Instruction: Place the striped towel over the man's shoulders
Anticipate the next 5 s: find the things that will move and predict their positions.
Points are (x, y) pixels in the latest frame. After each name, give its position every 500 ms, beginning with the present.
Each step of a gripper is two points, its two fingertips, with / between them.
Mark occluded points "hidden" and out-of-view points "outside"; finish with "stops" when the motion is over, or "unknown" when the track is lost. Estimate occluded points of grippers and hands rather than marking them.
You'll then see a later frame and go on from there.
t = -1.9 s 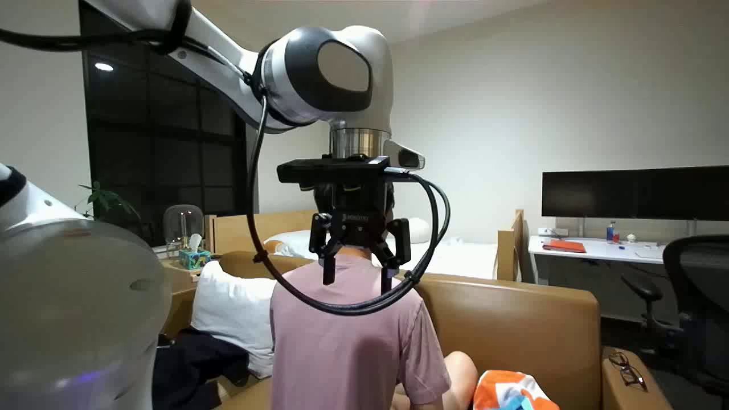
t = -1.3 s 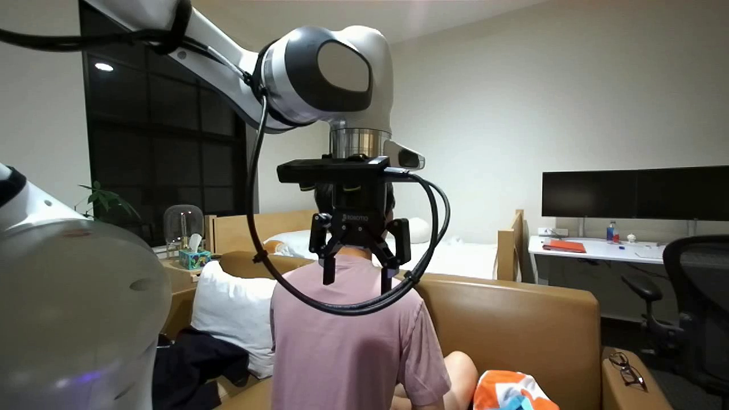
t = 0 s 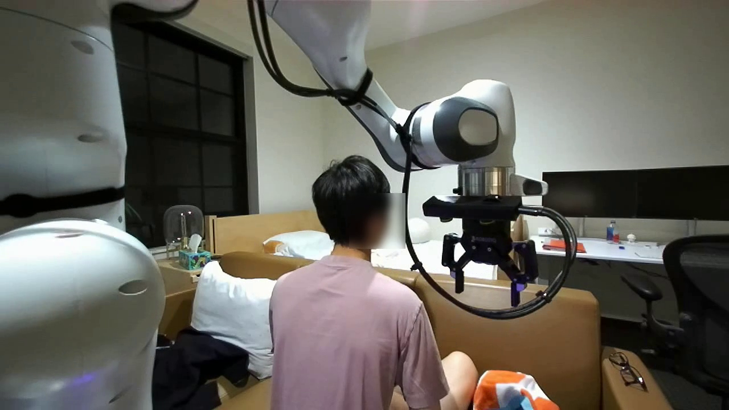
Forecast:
gripper: (513, 305)/(462, 294) (512, 298)/(462, 287) (521, 311)/(474, 303) (533, 354)/(485, 342) (546, 354)/(498, 341) (551, 359)/(505, 349) outside/(505, 396) outside outside/(519, 409) outside/(513, 408) outside

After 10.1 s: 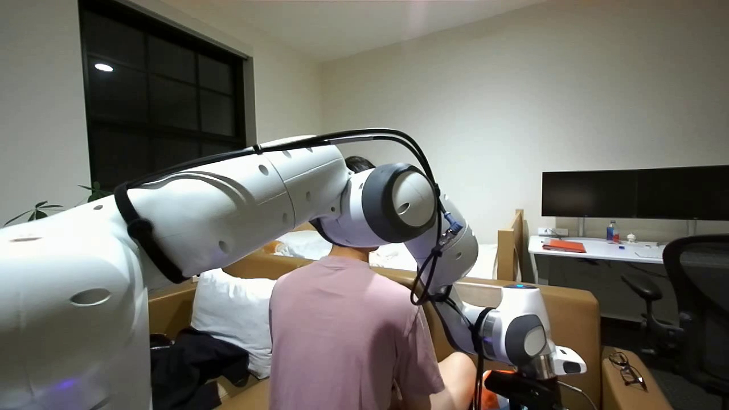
gripper: outside outside outside outside outside outside outside outside outside (510, 398)/(507, 397) (486, 392)/(484, 391)

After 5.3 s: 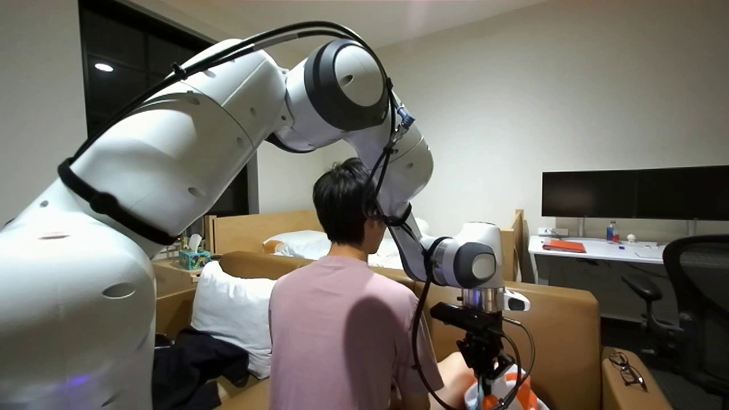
striped towel: (502, 394) (504, 393) (504, 389) (503, 374) (498, 359) (490, 354) (489, 353) (486, 345) (478, 335) (459, 337) (439, 339)
gripper: (485, 394)/(483, 392) (486, 394)/(484, 393) (498, 377)/(496, 376) (503, 319)/(501, 318) (488, 272)/(486, 272) (476, 267)/(474, 266) (476, 268)/(474, 267) (469, 242)/(467, 242) (453, 202)/(451, 202) (449, 157)/(447, 157) (433, 193)/(431, 193)

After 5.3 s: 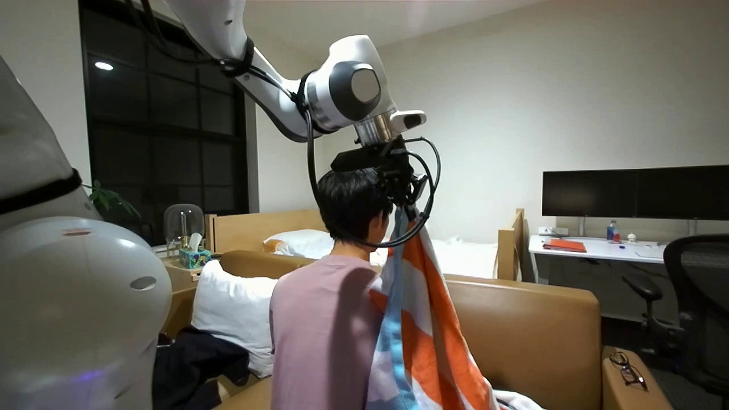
striped towel: (426, 341) (427, 341) (427, 341) (428, 338) (419, 327) (389, 323) (375, 331) (375, 334) (368, 328) (358, 319) (352, 314)
gripper: (412, 220)/(410, 220) (415, 220)/(413, 220) (415, 220)/(413, 220) (411, 213)/(409, 213) (393, 178)/(391, 178) (348, 154)/(346, 154) (305, 194)/(304, 194) (307, 199)/(306, 199) (301, 197)/(300, 197) (270, 164)/(269, 165) (236, 137)/(235, 138)

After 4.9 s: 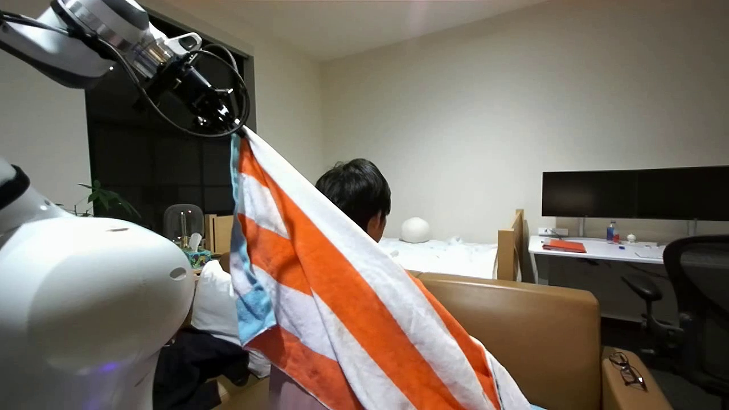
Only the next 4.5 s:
striped towel: (351, 312) (356, 318) (361, 324) (366, 329) stops
gripper: (244, 136)/(243, 137) (246, 163)/(244, 164) (262, 192)/(261, 192) (262, 195)/(261, 196) (262, 198)/(261, 199) (261, 200)/(260, 201) (262, 197)/(261, 198) (260, 197)/(259, 198) (266, 198)/(265, 199) (257, 202)/(256, 202)

